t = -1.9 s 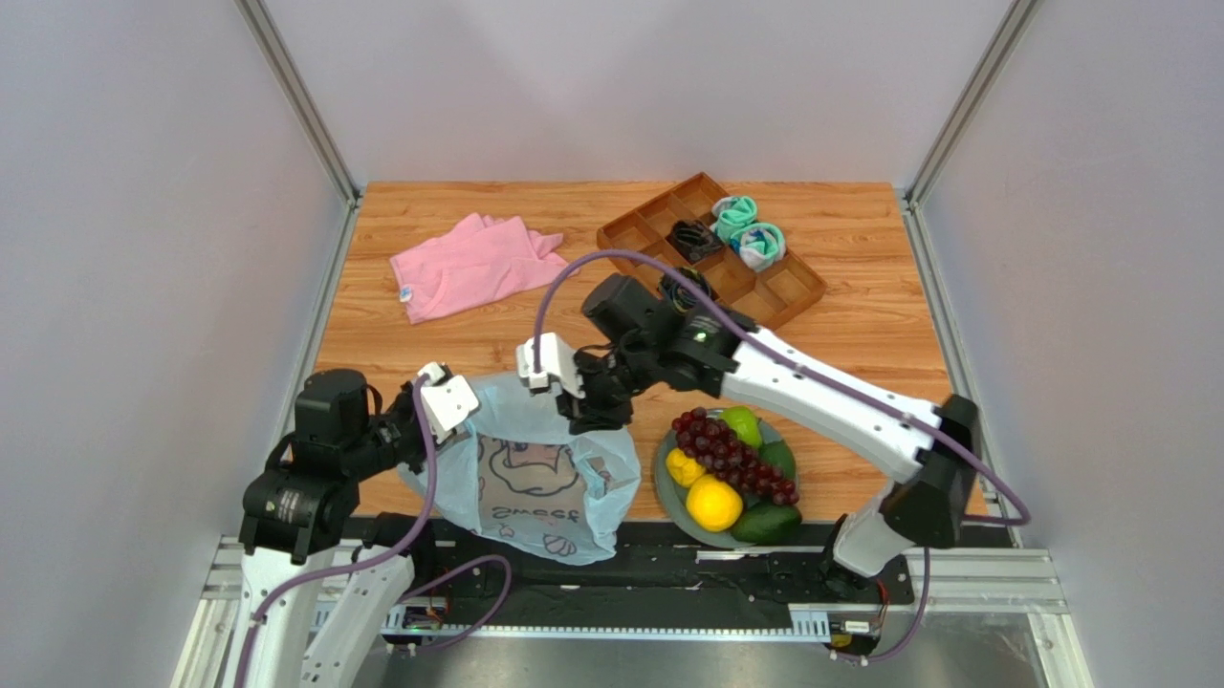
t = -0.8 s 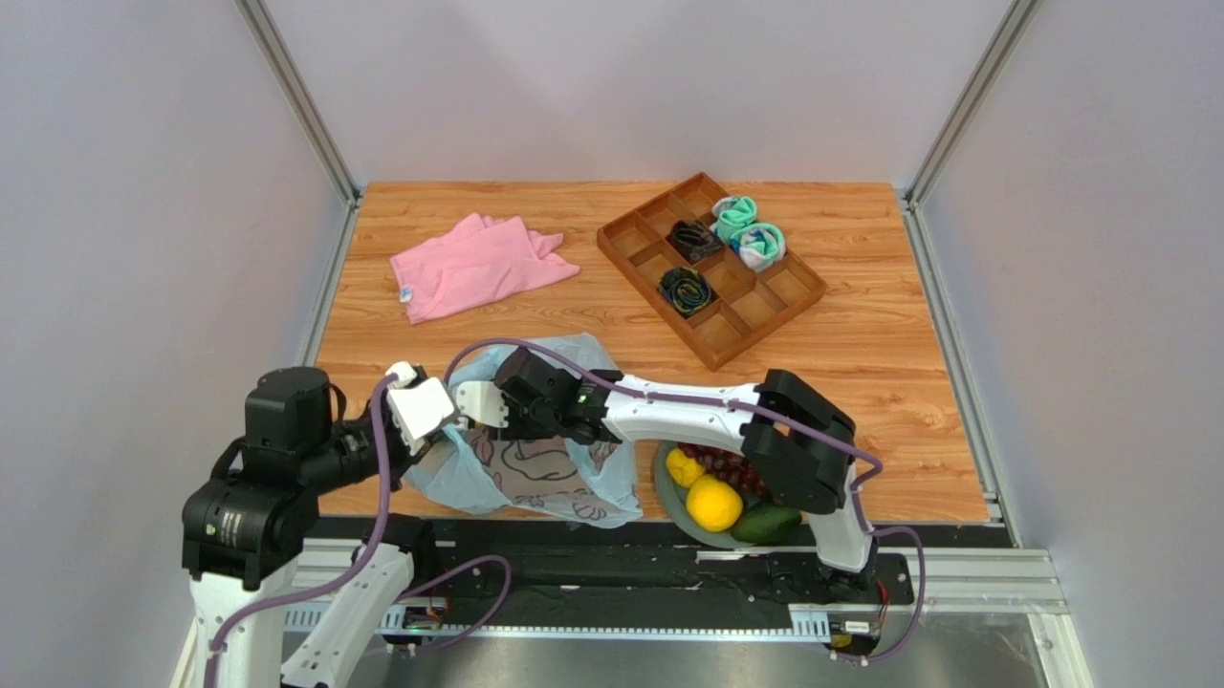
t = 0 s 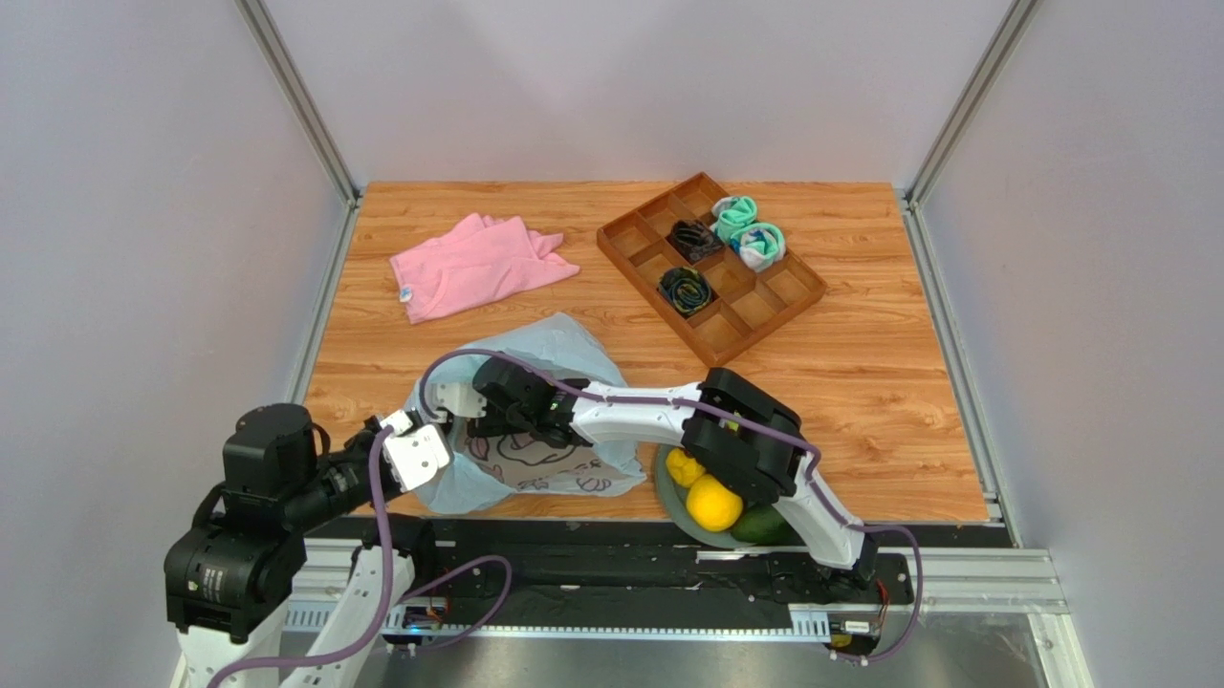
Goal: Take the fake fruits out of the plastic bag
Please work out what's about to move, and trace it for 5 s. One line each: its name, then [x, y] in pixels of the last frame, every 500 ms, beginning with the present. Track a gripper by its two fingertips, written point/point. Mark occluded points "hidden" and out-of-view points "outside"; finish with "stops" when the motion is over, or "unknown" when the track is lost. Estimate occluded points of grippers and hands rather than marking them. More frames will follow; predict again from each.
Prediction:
light blue plastic bag: [530, 419] [503, 409] [503, 424] [526, 428] [532, 402] [592, 383] [604, 389] [558, 338] [527, 366] [530, 378] [528, 380]
yellow banana: hidden [459, 430] [466, 424] [499, 461] [566, 435] [692, 370] [667, 349] [612, 196] [725, 340] [744, 398] [738, 410]
robot's left gripper: [437, 438]/[437, 438] [410, 443]/[410, 443] [432, 451]/[432, 451] [439, 401]/[439, 401] [447, 388]/[447, 388] [451, 390]/[451, 390] [470, 374]/[470, 374] [450, 234]/[450, 234] [439, 304]/[439, 304] [448, 316]/[448, 316] [444, 329]/[444, 329]
robot's right gripper: [507, 404]/[510, 363] [508, 400]/[510, 381] [503, 398]/[503, 387] [542, 441]/[539, 427] [602, 405]/[598, 390] [738, 382]/[746, 372] [705, 378]/[712, 367] [620, 204]/[630, 195] [770, 369]/[780, 360] [764, 414]/[774, 406] [762, 422]/[771, 414]

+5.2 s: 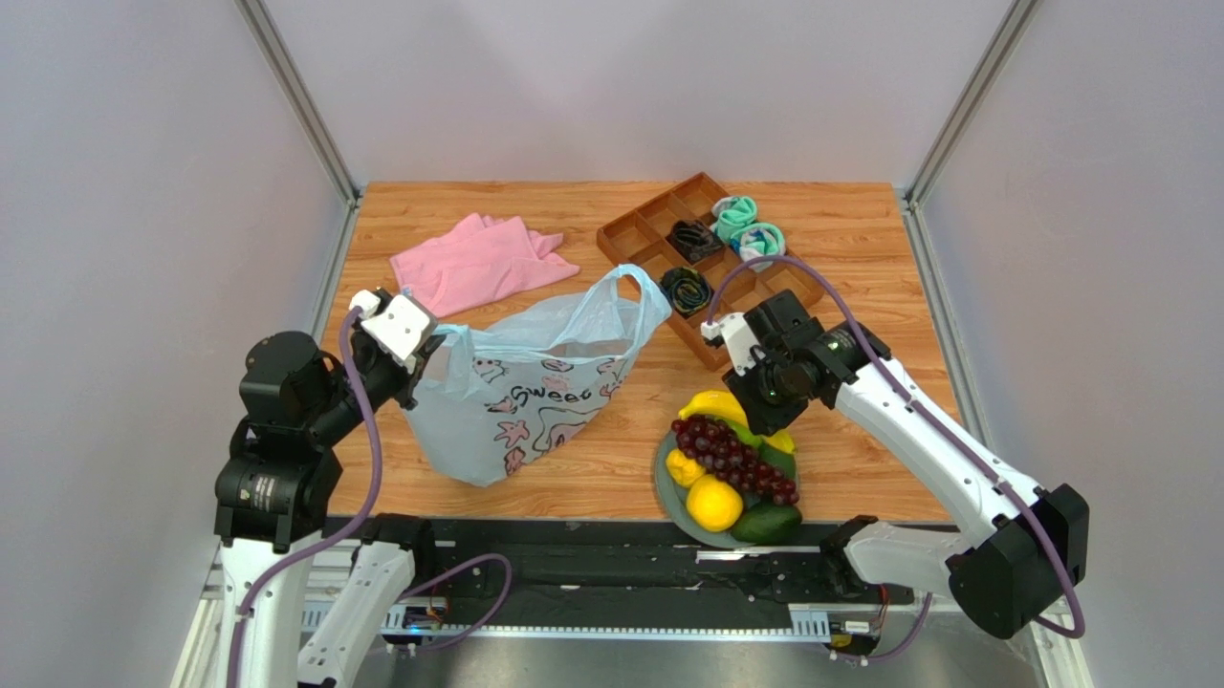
light blue plastic bag: [528, 380] [528, 380] [526, 378] [526, 384] [526, 397] [530, 391] [539, 363] [521, 258] [545, 320] [542, 352] [532, 358]
yellow banana: [736, 415] [731, 417] [716, 383] [715, 376] [715, 376] [715, 376] [715, 376] [715, 376] [715, 376] [715, 376] hidden
robot's left gripper: [445, 332]/[445, 332] [447, 337]/[447, 337] [446, 340]/[446, 340] [450, 356]/[450, 356] [449, 398]/[449, 398] [447, 413]/[447, 413] [455, 324]/[455, 324] [437, 175]/[437, 175] [495, 406]/[495, 406] [497, 405]/[497, 405] [487, 414]/[487, 414]
robot's right gripper: [756, 429]/[765, 421] [738, 456]/[769, 422] [737, 456]/[769, 421] [716, 379]/[741, 346] [557, 326]/[586, 272] [622, 293]/[652, 235] [613, 230]/[613, 230] [628, 133]/[629, 132] [646, 340]/[680, 308] [565, 378]/[569, 370] [595, 390]/[597, 387]

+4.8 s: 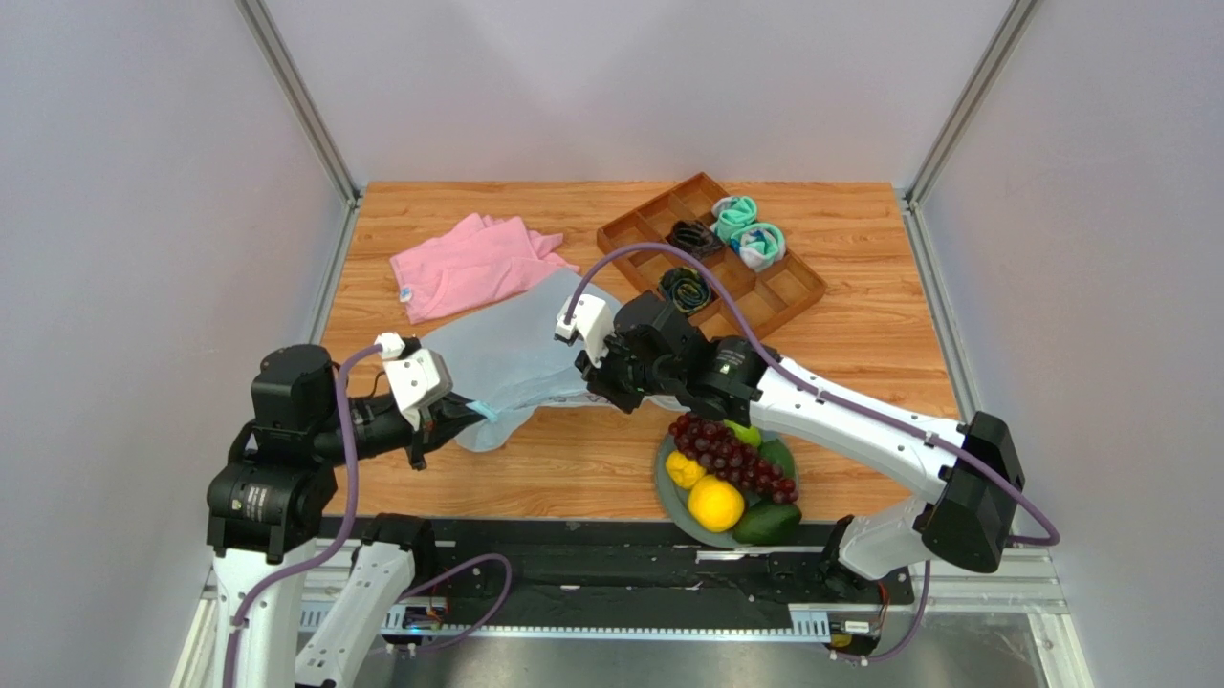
light blue plastic bag: [535, 355] [524, 363] [526, 376] [511, 378] [505, 382] [498, 388] [478, 394] [463, 400] [469, 392] [483, 367] [481, 376]
dark purple mangosteen: hidden hidden [568, 350] hidden hidden hidden hidden hidden [534, 340] [616, 397] [731, 433]
robot's left gripper: [490, 410]/[490, 410] [480, 419]/[480, 419] [477, 431]/[477, 431] [476, 443]/[476, 443] [476, 456]/[476, 456] [481, 482]/[481, 482] [491, 484]/[491, 484] [491, 477]/[491, 477] [474, 406]/[474, 406] [446, 271]/[492, 313] [419, 291]/[473, 351]
robot's right gripper: [590, 388]/[592, 384] [594, 392]/[595, 391] [563, 313]/[563, 313] [548, 362]/[551, 356] [544, 407]/[548, 402] [492, 403]/[528, 372] [459, 413]/[496, 379] [442, 404]/[464, 379] [501, 369]/[519, 338] [608, 426]/[609, 382] [751, 476]/[750, 429]

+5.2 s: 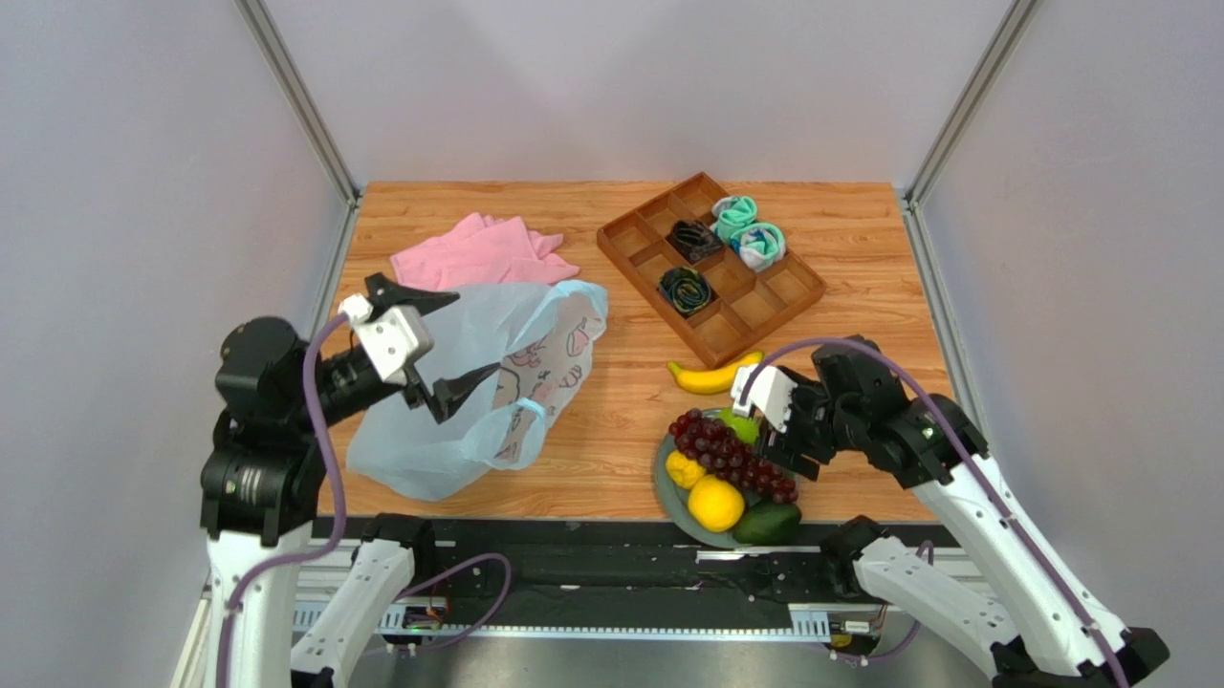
light blue plastic bag: [478, 384] [499, 423] [505, 432] stops
dark purple mangosteen: [788, 447] [775, 421] [777, 442] [771, 458] [763, 490] [762, 498] stops
robot's left gripper: [461, 297]/[499, 360] [542, 242]/[563, 296] [626, 326]/[636, 363] [621, 321]/[635, 360] [611, 327]/[624, 369] [606, 329]/[618, 375] [606, 333]/[617, 379] [604, 339]/[615, 385] [601, 343]/[612, 389] [598, 346]/[607, 393] [588, 347]/[599, 394]
robot's right gripper: [776, 455]/[787, 413] [763, 447]/[776, 409] [767, 468]/[780, 433] [759, 475]/[767, 437] [767, 517]/[759, 474] [769, 524]/[758, 461] [765, 522]/[757, 459] [768, 522]/[762, 459] [790, 508]/[785, 443] [776, 398]/[783, 357] [757, 369]/[752, 346]

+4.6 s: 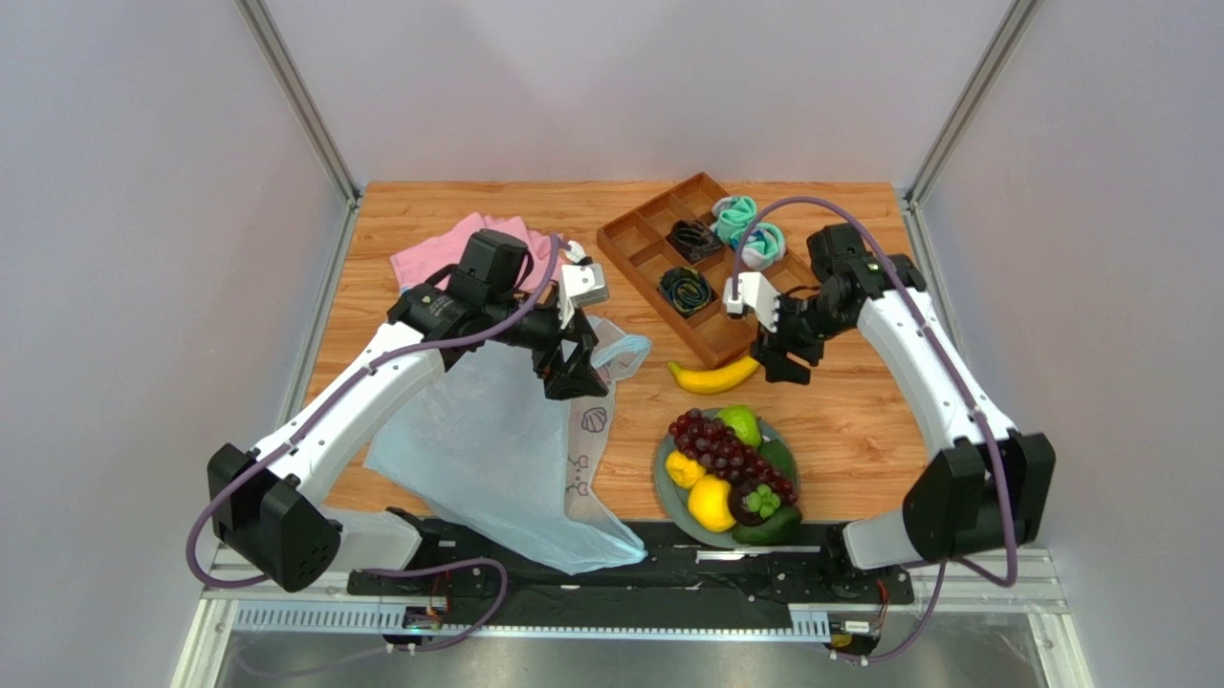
light blue plastic bag: [505, 432] [505, 432] [505, 432] [505, 432] [505, 432] [510, 431] [514, 430] [514, 430] [514, 430] [525, 432] [540, 425]
yellow banana: [715, 376] [715, 376] [714, 372] [717, 334] [659, 387] [626, 442] [627, 458] [634, 454] [635, 451] [641, 466] [650, 472]
robot's left gripper: [598, 345]/[608, 392] [583, 348]/[595, 394] [574, 342]/[588, 388] [576, 338]/[590, 383] [557, 313]/[585, 356] [554, 399]/[576, 420] [574, 434]/[597, 424] [613, 430]/[624, 424] [618, 423]/[618, 423] [622, 440]/[622, 440] [636, 443]/[636, 443]
robot's right gripper: [769, 380]/[773, 344] [756, 372]/[748, 352] [753, 379]/[742, 360] [762, 354]/[757, 340] [698, 436]/[695, 417] [642, 507]/[649, 493] [644, 491]/[655, 479] [651, 487]/[661, 475] [645, 483]/[672, 429] [761, 294]/[819, 280] [780, 299]/[838, 289]

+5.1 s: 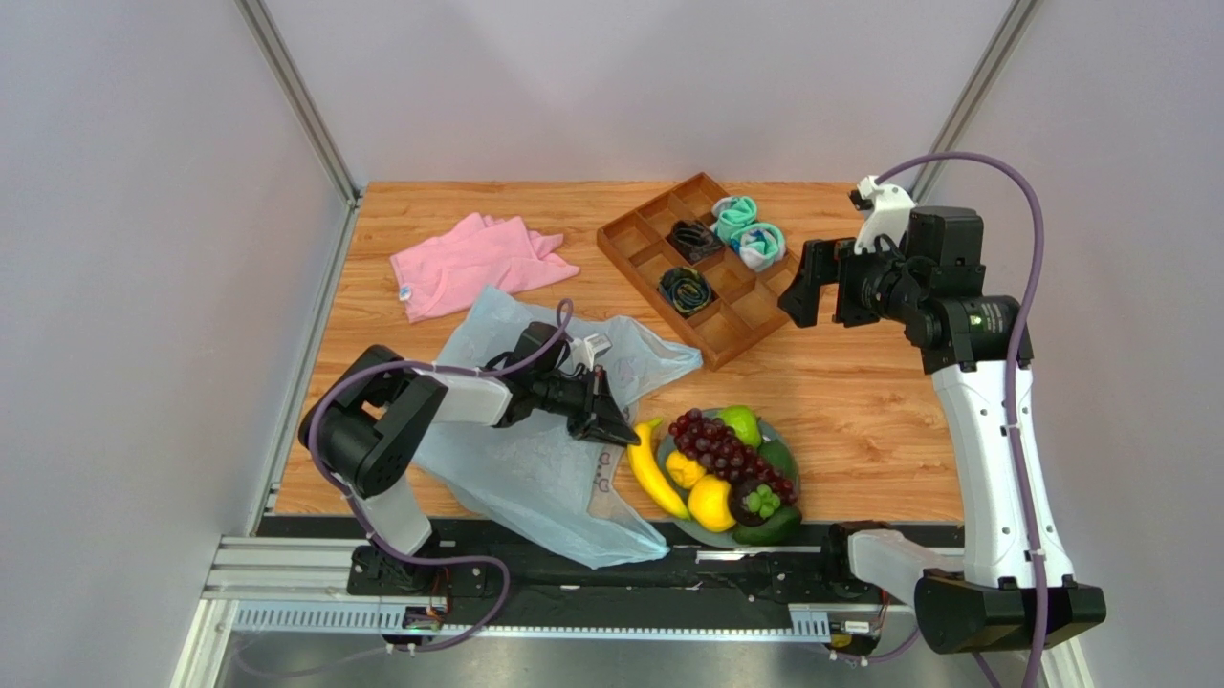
light blue plastic bag: [543, 422] [549, 420] [549, 420] [548, 418] [527, 415] [503, 409] stops
dark purple mangosteen: [755, 503] [755, 503] [756, 503] [757, 509] [710, 579] hidden hidden hidden hidden hidden hidden
robot's left gripper: [638, 441]/[638, 441] [649, 442]/[649, 442] [654, 447]/[654, 447] [655, 453]/[663, 447] [622, 441]/[645, 429] [607, 413]/[632, 408] [556, 324]/[579, 342] [477, 321]/[519, 333] [473, 328]/[514, 336] [463, 318]/[507, 331] [444, 314]/[494, 333]
robot's right gripper: [783, 300]/[840, 292] [794, 298]/[851, 297] [797, 297]/[853, 297] [797, 299]/[852, 300] [796, 299]/[851, 300] [761, 341]/[808, 316] [695, 539]/[670, 473] [628, 607]/[589, 552] [604, 595]/[576, 537] [605, 483]/[602, 419] [708, 309]/[758, 275]

